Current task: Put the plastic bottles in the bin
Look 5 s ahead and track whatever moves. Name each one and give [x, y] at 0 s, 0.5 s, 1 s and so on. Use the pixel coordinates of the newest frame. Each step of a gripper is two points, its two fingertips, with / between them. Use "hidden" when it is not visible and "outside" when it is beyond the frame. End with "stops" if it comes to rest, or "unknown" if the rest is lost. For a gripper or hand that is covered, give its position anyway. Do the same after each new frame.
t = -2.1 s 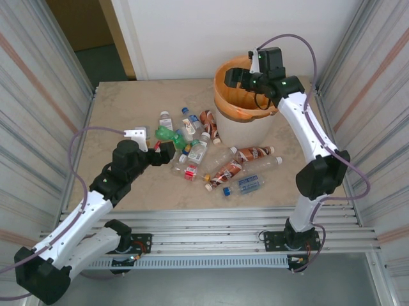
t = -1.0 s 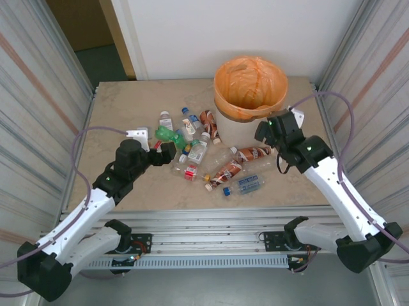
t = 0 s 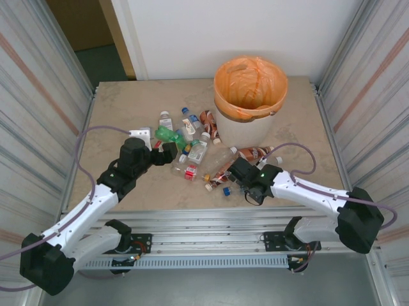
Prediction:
clear bottle with blue label and blue cap: [245, 185] [246, 186] [248, 188] [250, 190] [257, 181] [268, 171] [274, 171] [282, 138] [272, 92] [265, 75] [263, 78]
robot's right gripper: [237, 177]/[255, 191] [237, 179]/[253, 193] [239, 183]/[251, 194] [242, 186]/[251, 193] [249, 174]/[257, 182] [262, 162]/[271, 170] [268, 163]/[278, 170] [279, 135]/[290, 141] [263, 79]/[275, 81] [259, 72]/[271, 75] [256, 80]/[272, 85]

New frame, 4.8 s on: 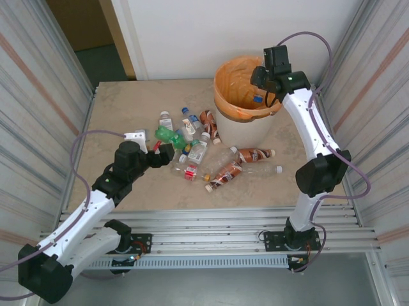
robot's right gripper: [258, 77]/[270, 80] [256, 78]/[274, 84] [263, 74]/[286, 81] [272, 119]/[297, 128] [263, 155]/[285, 167] [256, 164]/[273, 180] [248, 162]/[264, 177] [252, 166]/[266, 181] [257, 171]/[268, 182] [262, 171]/[271, 180] [280, 147]/[290, 156]

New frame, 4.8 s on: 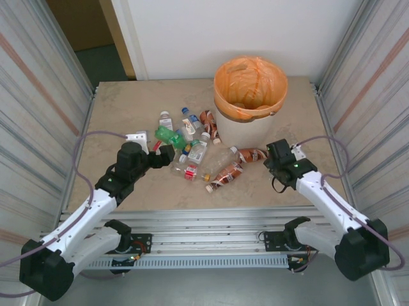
unlabelled clear bottle with white cap: hidden hidden [257, 64] [246, 68] [240, 84] [238, 94] [234, 99] hidden [233, 99] stops
robot's right gripper: [272, 162]/[282, 171] [285, 118]/[298, 126] [259, 79]/[272, 82] [239, 75]/[252, 76] [235, 89]/[247, 90] [230, 87]/[251, 87] [234, 76]/[259, 76] [236, 113]/[263, 113] [241, 157]/[264, 165] [222, 169]/[240, 179] [221, 172]/[235, 180]

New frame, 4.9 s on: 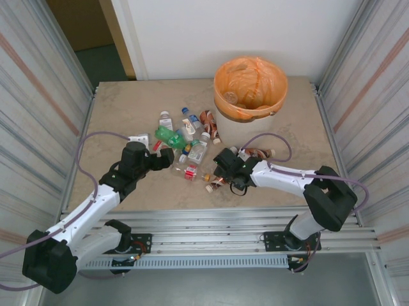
brown coffee bottle: [226, 176] [228, 177] [231, 178] [231, 177] [235, 165] [246, 132] [256, 98] [263, 69] [259, 84] [257, 103] [255, 103]
robot's left gripper: [149, 153]/[170, 151] [149, 154]/[170, 151] [149, 154]/[170, 151] [148, 153]/[169, 149] [150, 153]/[170, 148] [155, 151]/[175, 151] [160, 147]/[180, 150] [160, 146]/[180, 149] [157, 145]/[178, 145] [156, 144]/[176, 139] [151, 140]/[169, 130]
robot's right gripper: [221, 171]/[236, 180] [223, 175]/[236, 182] [224, 175]/[235, 182] [226, 176]/[236, 181] [228, 164]/[240, 167] [227, 132]/[240, 133] [257, 80]/[269, 84] [258, 66]/[269, 71] [252, 79]/[267, 83] [250, 76]/[273, 81] [250, 80]/[275, 84]

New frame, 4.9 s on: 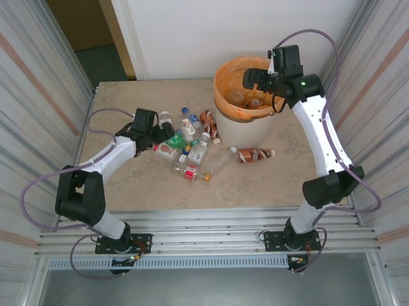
green bottle with yellow cap: [171, 138] [171, 138] [172, 138] [172, 139] [173, 140] [173, 137] [173, 133] [174, 131] [178, 133] [184, 127] [207, 109]
robot's left gripper: [151, 141]/[169, 131] [156, 139]/[173, 129] [158, 140]/[174, 130] [160, 138]/[174, 130] [163, 136]/[174, 129] [164, 134]/[173, 127] [162, 127]/[171, 121] [165, 123]/[172, 117] [170, 127]/[177, 121] [159, 125]/[171, 113] [135, 130]/[151, 120]
robot's right gripper: [250, 79]/[274, 82] [251, 91]/[276, 94] [251, 97]/[275, 99] [249, 98]/[273, 100] [249, 98]/[273, 101] [248, 98]/[272, 101] [221, 117]/[244, 113] [181, 142]/[200, 132] [168, 139]/[182, 131] [175, 135]/[187, 128] [210, 91]/[225, 86]

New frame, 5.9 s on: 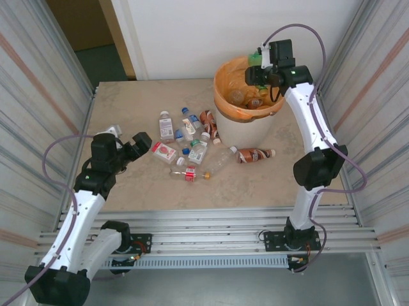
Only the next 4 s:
green bottle with yellow cap: [258, 73] [251, 94] hidden hidden hidden hidden hidden hidden hidden
clear bottle with pink fruit label: [167, 154] [167, 154] [167, 154] [167, 154] [167, 154] [167, 154] [166, 154] [164, 149] [160, 136]
robot's left gripper: [130, 149]/[147, 138] [131, 153]/[148, 141] [136, 163]/[152, 150] [148, 164]/[163, 149] [153, 158]/[168, 143] [155, 158]/[170, 145] [157, 158]/[169, 147] [153, 153]/[163, 143] [151, 135]/[160, 124]
robot's right gripper: [250, 75]/[264, 74] [252, 77]/[271, 75] [251, 76]/[276, 74] [249, 87]/[274, 86] [252, 102]/[276, 103] [251, 104]/[275, 106] [249, 104]/[273, 106] [248, 102]/[273, 103] [222, 112]/[245, 107]

